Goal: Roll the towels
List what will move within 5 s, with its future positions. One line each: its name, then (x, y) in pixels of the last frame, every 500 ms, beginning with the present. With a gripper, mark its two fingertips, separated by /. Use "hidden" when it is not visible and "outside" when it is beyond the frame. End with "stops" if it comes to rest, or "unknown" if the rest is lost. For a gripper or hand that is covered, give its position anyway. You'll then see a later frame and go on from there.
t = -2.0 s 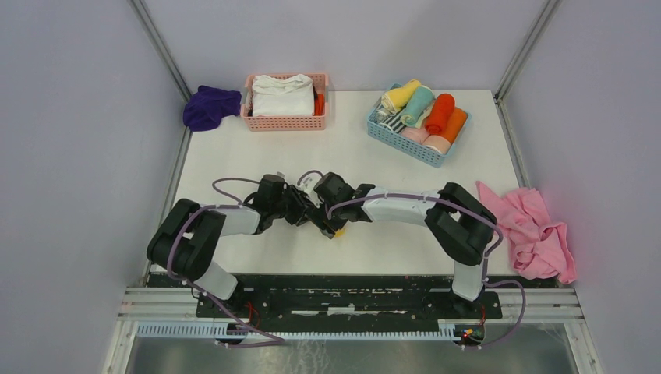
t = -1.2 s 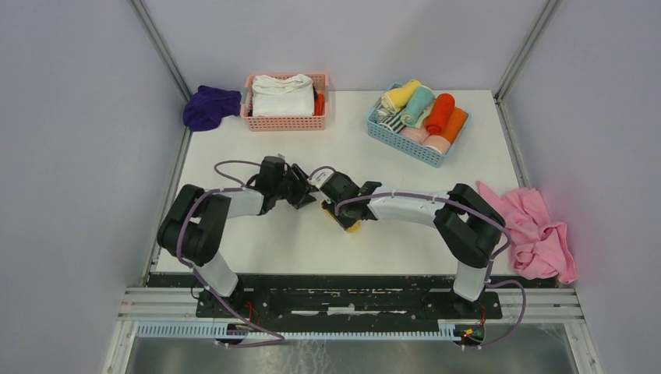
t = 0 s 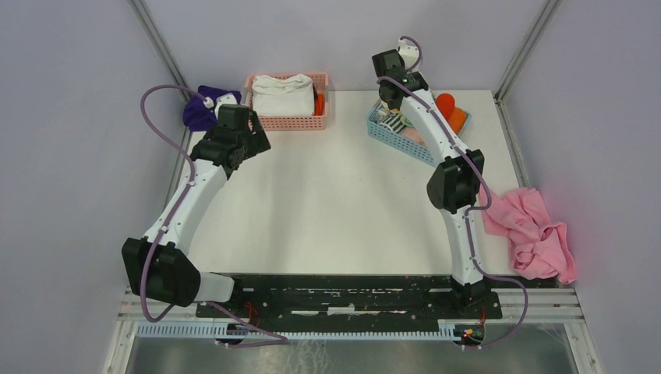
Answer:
rolled yellow towel: (393, 102) (399, 100) (399, 100) (399, 100) (399, 100) (399, 100) (400, 99) (401, 98) (403, 92) stops
robot's left gripper: (237, 152)/(262, 142) (240, 155)/(265, 145) (242, 157)/(267, 147) (242, 157)/(267, 147) (242, 158)/(267, 149) (244, 158)/(269, 149) (244, 159)/(270, 150) (246, 159)/(271, 150) (228, 149)/(251, 136) (206, 132)/(219, 116) (211, 120)/(217, 111)
robot's right gripper: (402, 97)/(408, 98) (402, 107)/(407, 109) (395, 104)/(409, 109) (400, 100)/(408, 104) (404, 99)/(410, 102) (402, 95)/(415, 103) (402, 90)/(419, 100) (397, 88)/(419, 100) (421, 118)/(451, 125) (419, 159)/(447, 162) (416, 167)/(444, 166)

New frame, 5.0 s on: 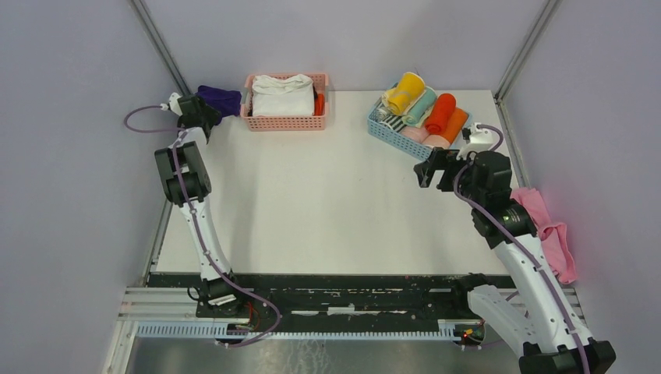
purple towel: (213, 105) (215, 107) (242, 162) (291, 196) (299, 202) (298, 202) (301, 202) (311, 202) (336, 203) (332, 206) (327, 206)
robot's left gripper: (210, 122)/(217, 112) (220, 128)/(220, 128) (265, 190)/(265, 190) (340, 204)/(348, 201) (302, 180)/(317, 172) (271, 206)/(284, 195) (280, 210)/(292, 200) (282, 210)/(293, 200) (280, 219)/(292, 209) (257, 225)/(269, 213) (244, 226)/(253, 216)
robot's right gripper: (416, 166)/(444, 165) (414, 172)/(441, 170) (404, 191)/(429, 189) (396, 196)/(419, 194) (367, 207)/(388, 202) (314, 195)/(331, 190) (309, 202)/(322, 201) (349, 192)/(349, 192) (413, 198)/(425, 199) (414, 203)/(428, 205) (411, 206)/(425, 208)

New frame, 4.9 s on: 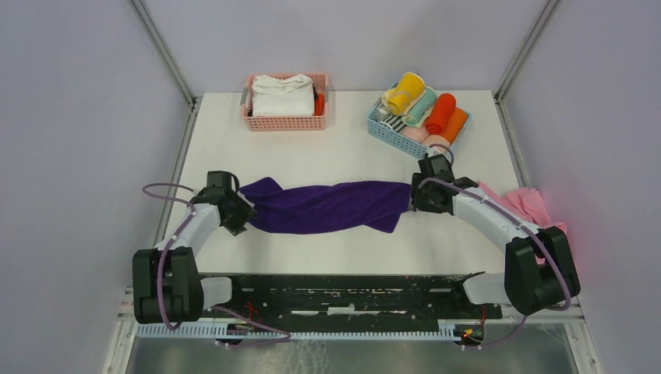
purple towel: (327, 206) (327, 206) (327, 205) (326, 204) (328, 199) (337, 182) (329, 191) (338, 216) (345, 221) stops
robot's left gripper: (245, 228)/(254, 217) (248, 221)/(250, 218) (247, 217)/(247, 217) (242, 212)/(242, 212) (242, 210)/(242, 210) (231, 157)/(231, 157) (209, 160)/(209, 160) (222, 168)/(222, 168) (257, 176)/(257, 176) (255, 177)/(255, 177) (248, 210)/(248, 210)
robot's right gripper: (411, 205)/(424, 207) (411, 206)/(425, 208) (413, 209)/(423, 211) (412, 207)/(422, 208) (415, 203)/(415, 203) (427, 157)/(427, 157) (465, 170)/(465, 170) (459, 185)/(459, 185) (433, 169)/(433, 169) (437, 171)/(437, 171) (445, 217)/(445, 217)

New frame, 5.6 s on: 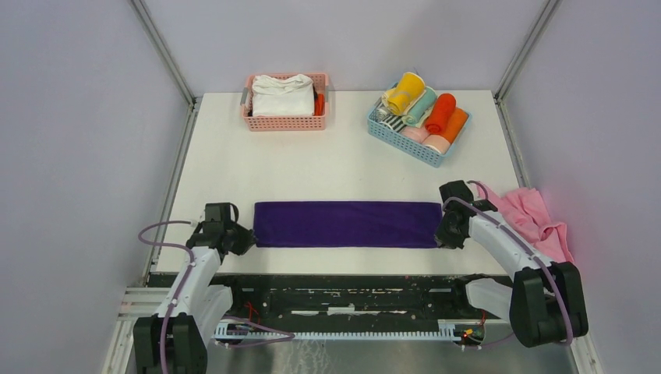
purple towel: (347, 224) (348, 224) (349, 222) (351, 215) (350, 213) (351, 213) (352, 214) (352, 214) (356, 214) (398, 210) (377, 214)
robot's left gripper: (254, 240)/(254, 239) (242, 227)/(252, 210) (269, 210)/(277, 204) (265, 205)/(274, 196) (265, 205)/(275, 196) (266, 205)/(277, 194) (256, 185)/(274, 173) (235, 186)/(258, 176) (241, 188)/(264, 179) (268, 197)/(286, 190) (301, 222)/(311, 217)
robot's right gripper: (440, 244)/(442, 245) (435, 217)/(450, 224) (417, 203)/(427, 206) (422, 187)/(432, 192) (424, 201)/(435, 206) (430, 217)/(442, 224) (436, 206)/(450, 212) (435, 212)/(445, 216) (445, 214)/(445, 214) (477, 187)/(477, 187) (400, 194)/(400, 194)

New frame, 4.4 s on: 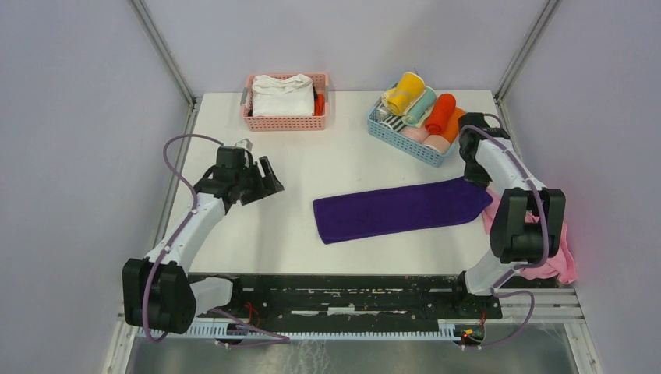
purple towel: (401, 210) (378, 214) (366, 217) (362, 218) (362, 218) (362, 217) (362, 215) (344, 218) (341, 217) stops
robot's left gripper: (263, 195)/(282, 187) (298, 220)/(309, 214) (313, 225)/(317, 223) (318, 224)/(319, 223) (316, 224)/(320, 222) (301, 227)/(312, 222) (338, 221)/(346, 220) (308, 228)/(317, 224) (305, 204)/(312, 199) (298, 202)/(304, 196) (304, 211)/(312, 206)
robot's right gripper: (485, 188)/(485, 188) (410, 191)/(410, 191) (354, 209)/(354, 209) (335, 213)/(335, 213) (319, 218)/(327, 216) (360, 201)/(375, 201) (392, 205)/(407, 208) (391, 213)/(405, 217) (372, 189)/(381, 193) (375, 191)/(383, 195) (365, 211)/(373, 214)

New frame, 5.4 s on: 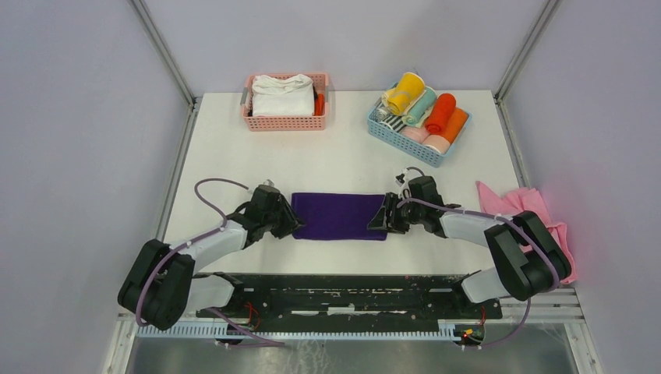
purple towel: (339, 216) (342, 210) (344, 205) (344, 204) (343, 201) (341, 199) (339, 199) (337, 199) (336, 200) stops
robot's left gripper: (296, 227)/(303, 223) (309, 183)/(321, 177) (295, 172)/(310, 164) (306, 201)/(321, 194) (324, 172)/(340, 167) (315, 197)/(329, 193) (306, 224)/(319, 220) (283, 214)/(304, 202) (271, 232)/(289, 215) (279, 237)/(295, 219) (298, 244)/(309, 230)
robot's right gripper: (369, 226)/(378, 229) (345, 244)/(355, 244) (363, 216)/(380, 213) (370, 233)/(388, 229) (341, 245)/(357, 240) (342, 232)/(355, 226) (340, 244)/(351, 236) (326, 241)/(335, 228) (328, 249)/(334, 237) (327, 242)/(327, 242) (323, 244)/(323, 244)

